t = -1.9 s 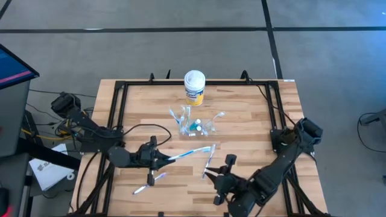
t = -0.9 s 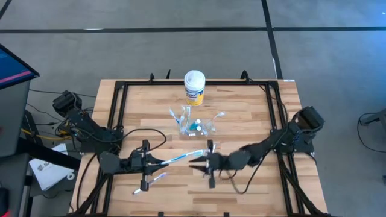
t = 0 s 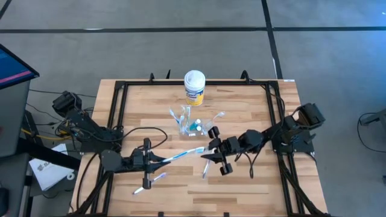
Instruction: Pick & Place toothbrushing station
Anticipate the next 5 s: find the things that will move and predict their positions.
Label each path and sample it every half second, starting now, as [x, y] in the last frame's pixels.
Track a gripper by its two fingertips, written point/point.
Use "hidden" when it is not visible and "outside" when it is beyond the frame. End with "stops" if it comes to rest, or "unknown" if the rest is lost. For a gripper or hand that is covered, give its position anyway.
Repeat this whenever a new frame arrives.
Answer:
blue and white toothbrush: [183, 154] [189, 153] [195, 150] [194, 151] [194, 146] [193, 141] [203, 125] [204, 123] stops
robot's left gripper: [171, 160]/[171, 160] [176, 158]/[176, 159] [182, 156]/[182, 156] [182, 156]/[182, 157] [181, 154]/[182, 159] [178, 151]/[178, 157] stops
robot's right gripper: [201, 156]/[200, 152] [203, 154]/[200, 145] [204, 152]/[202, 144] [202, 148]/[202, 147] [202, 146]/[202, 146] [196, 137]/[196, 137] [206, 121]/[206, 120] [209, 110]/[209, 110] [211, 108]/[211, 108] [208, 110]/[209, 110] [204, 113]/[205, 113]

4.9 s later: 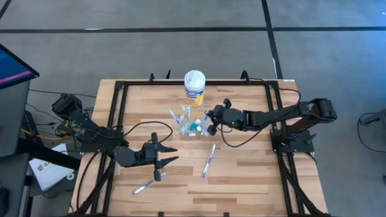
robot's right gripper: [205, 112]/[205, 111] [204, 114]/[204, 113] [202, 117]/[203, 115] [201, 120]/[203, 115] [201, 118]/[204, 110] [205, 126]/[207, 119] [214, 149]/[214, 142] [215, 153]/[217, 148] [214, 159]/[216, 154] [212, 159]/[215, 155] [212, 163]/[212, 158]

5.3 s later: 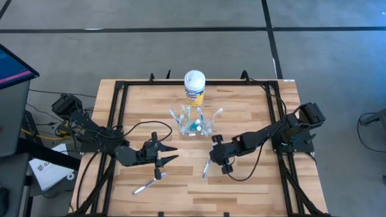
lavender and white toothbrush: [209, 161] [208, 161] [208, 160] [206, 160] [204, 159] [202, 159] [202, 158] [201, 155] [198, 153] [196, 152] [196, 151]
robot's left gripper: [178, 149]/[178, 155] [178, 149]/[179, 154] [178, 148]/[179, 154] [178, 149]/[179, 154] [178, 149]/[179, 154] [183, 151]/[184, 156] [188, 155]/[189, 159] [187, 157]/[188, 161] stops
robot's right gripper: [212, 161]/[211, 156] [209, 160]/[207, 156] [210, 159]/[208, 155] [207, 161]/[207, 161] [205, 159]/[205, 159] [203, 157]/[203, 157] [204, 158]/[204, 158] [202, 155]/[202, 155] [199, 152]/[199, 152] stops

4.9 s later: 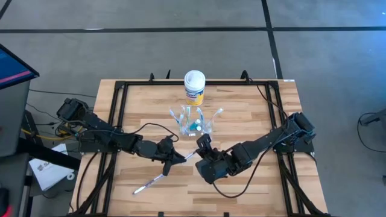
lavender and white toothbrush: [195, 151] [196, 151] [196, 150] [195, 150] [196, 149] [196, 148] [196, 147] [196, 145] [197, 142] stops
robot's left gripper: [186, 160]/[186, 161] [186, 158]/[186, 159] [186, 159]/[186, 159] [186, 159]/[186, 159] [187, 157]/[187, 158] [187, 154]/[187, 155] [188, 152]/[188, 152] [188, 152]/[188, 152] [189, 148]/[189, 149] [189, 146]/[189, 146] [192, 147]/[192, 148]
robot's right gripper: [196, 150]/[196, 150] [197, 155]/[197, 155] [203, 166]/[202, 161] [211, 168]/[211, 165] [213, 163]/[213, 160] [207, 157]/[207, 153] [205, 151]/[204, 148] [205, 149]/[203, 144] [205, 147]/[203, 138] [204, 142]/[202, 135] [204, 142]/[202, 135]

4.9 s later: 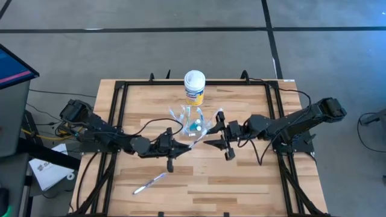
lavender and white toothbrush: [198, 140] [199, 140] [200, 140] [200, 140] [200, 141] [202, 133] [204, 126] [206, 119] [207, 119] [209, 120] [210, 120]
robot's left gripper: [190, 147]/[190, 147] [194, 147]/[194, 147] [194, 147]/[194, 147] [194, 146]/[194, 148] [192, 146]/[193, 148] [183, 144]/[183, 146] stops
robot's right gripper: [204, 142]/[202, 135] [203, 141]/[202, 136] [204, 139]/[203, 135] [203, 137]/[203, 137] [203, 138]/[203, 138] [204, 133]/[204, 133] [206, 120]/[206, 120] [207, 114]/[207, 114] [209, 114]/[209, 114] [212, 113]/[212, 113] [214, 114]/[214, 114]

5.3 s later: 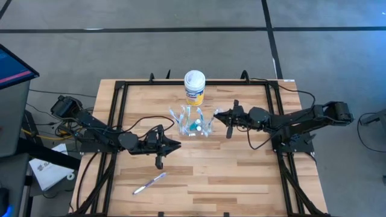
robot's left gripper: [181, 144]/[181, 146] [181, 144]/[181, 146] [181, 144]/[181, 146] [181, 144]/[181, 146] [181, 144]/[181, 146] [181, 144]/[181, 146] [177, 160]/[176, 162] [171, 172]/[171, 174] [166, 186]/[166, 187] [157, 182]/[158, 184] [157, 179]/[159, 182]
robot's right gripper: [214, 114]/[214, 114] [207, 118]/[207, 118] [206, 120]/[207, 118] [206, 120]/[207, 118] [207, 118]/[208, 112] [212, 114]/[213, 107] [212, 129]/[213, 123] [214, 143]/[214, 137] [215, 147]/[214, 141] stops

